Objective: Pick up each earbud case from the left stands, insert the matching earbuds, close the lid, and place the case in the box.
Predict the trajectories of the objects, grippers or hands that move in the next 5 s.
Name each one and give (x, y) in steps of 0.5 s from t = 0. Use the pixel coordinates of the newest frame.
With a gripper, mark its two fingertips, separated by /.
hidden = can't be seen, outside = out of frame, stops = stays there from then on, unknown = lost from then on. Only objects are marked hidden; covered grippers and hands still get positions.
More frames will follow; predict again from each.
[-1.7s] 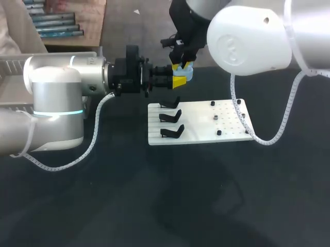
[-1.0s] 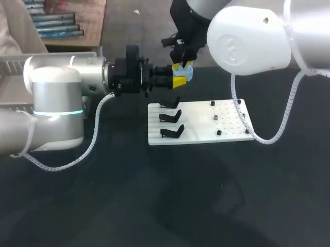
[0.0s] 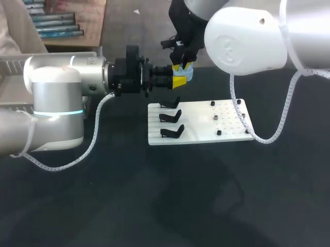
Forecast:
light blue earbud case: (183, 70) (183, 71) (183, 71) (183, 70) (183, 70) (183, 70) (183, 72) (183, 73) (149, 60) (105, 48) (70, 60)
robot's left gripper: (185, 73)/(186, 79) (185, 73)/(186, 79) (185, 73)/(186, 79) (185, 73)/(186, 79) (185, 73)/(186, 79) (185, 73)/(186, 79) (185, 73)/(186, 79) (185, 73)/(186, 79) (163, 57)/(165, 63) (107, 47)/(110, 53) (64, 60)/(68, 66)
robot's right gripper: (177, 68)/(182, 67) (177, 69)/(182, 68) (177, 69)/(182, 68) (176, 68)/(184, 67) (173, 50)/(183, 48) (182, 51)/(192, 49) (182, 58)/(192, 57) (182, 61)/(193, 61) (186, 51)/(216, 57) (191, 65)/(222, 73) (182, 71)/(214, 79)

